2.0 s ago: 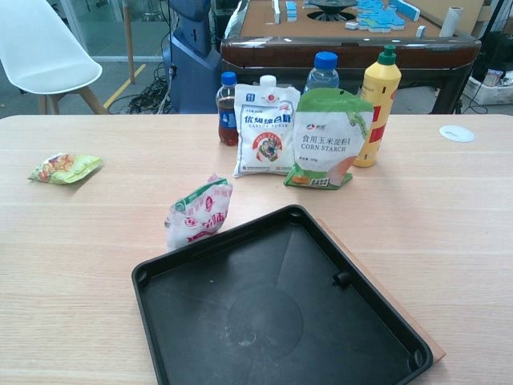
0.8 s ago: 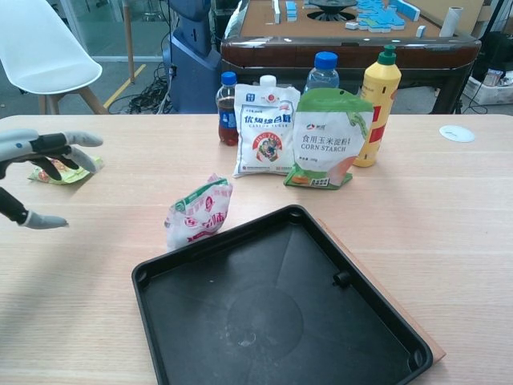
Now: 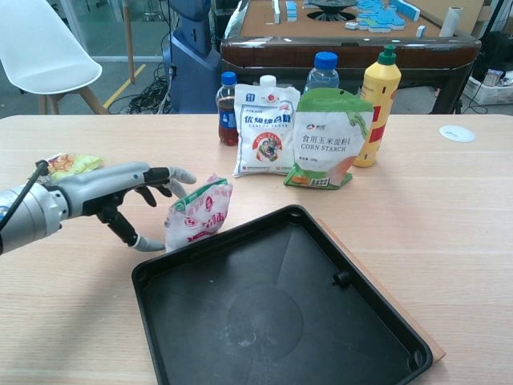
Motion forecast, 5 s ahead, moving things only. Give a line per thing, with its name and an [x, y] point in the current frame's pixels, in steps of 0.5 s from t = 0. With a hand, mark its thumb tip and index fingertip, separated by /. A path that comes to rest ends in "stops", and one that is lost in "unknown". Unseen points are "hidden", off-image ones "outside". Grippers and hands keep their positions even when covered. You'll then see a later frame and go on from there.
pink and white seasoning bag: [199, 214] [200, 214] [199, 216] [198, 220] [196, 211] [192, 193] [189, 180] [189, 212] [186, 230] [179, 233] [174, 240]
five-fingered robot hand: [165, 246]/[196, 180] [193, 244]/[219, 180] [199, 242]/[222, 183] [195, 241]/[213, 188] [196, 227]/[203, 191] [189, 206]/[198, 175] [181, 191]/[202, 159] [182, 209]/[206, 174] [180, 218]/[206, 187] [174, 219]/[201, 193] [171, 227]/[198, 202]

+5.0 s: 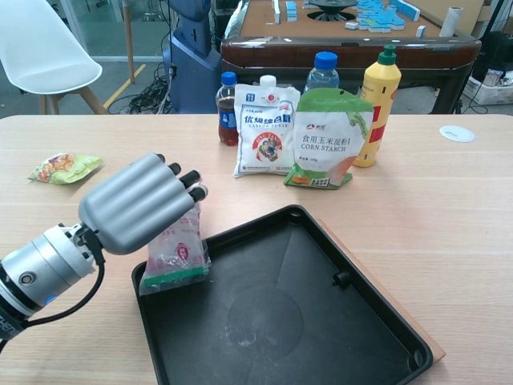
pink and white seasoning bag: [174, 241] [182, 216] [181, 216] [180, 227] [172, 223] [171, 221] [177, 225] [176, 220] [179, 218] [176, 220] [176, 216]
five-fingered robot hand: [171, 227]/[198, 203] [176, 202]/[200, 174] [175, 202]/[200, 174] [174, 214]/[199, 185] [167, 213]/[191, 186] [164, 220]/[188, 190] [171, 234]/[190, 201] [174, 235]/[187, 204] [176, 234]/[193, 197] [170, 232]/[195, 193] [166, 216]/[191, 171]

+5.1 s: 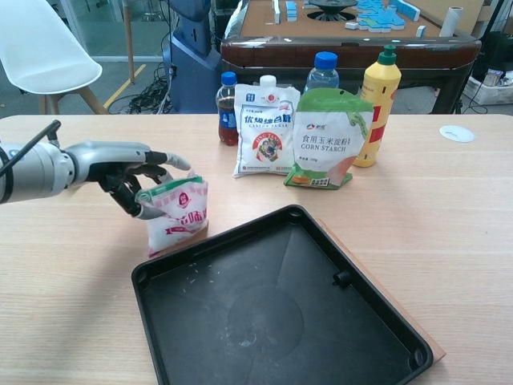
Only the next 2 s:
five-fingered robot hand: [166, 213]/[191, 168] [158, 209]/[187, 158] [153, 192]/[185, 137] [96, 136]/[123, 67] outside

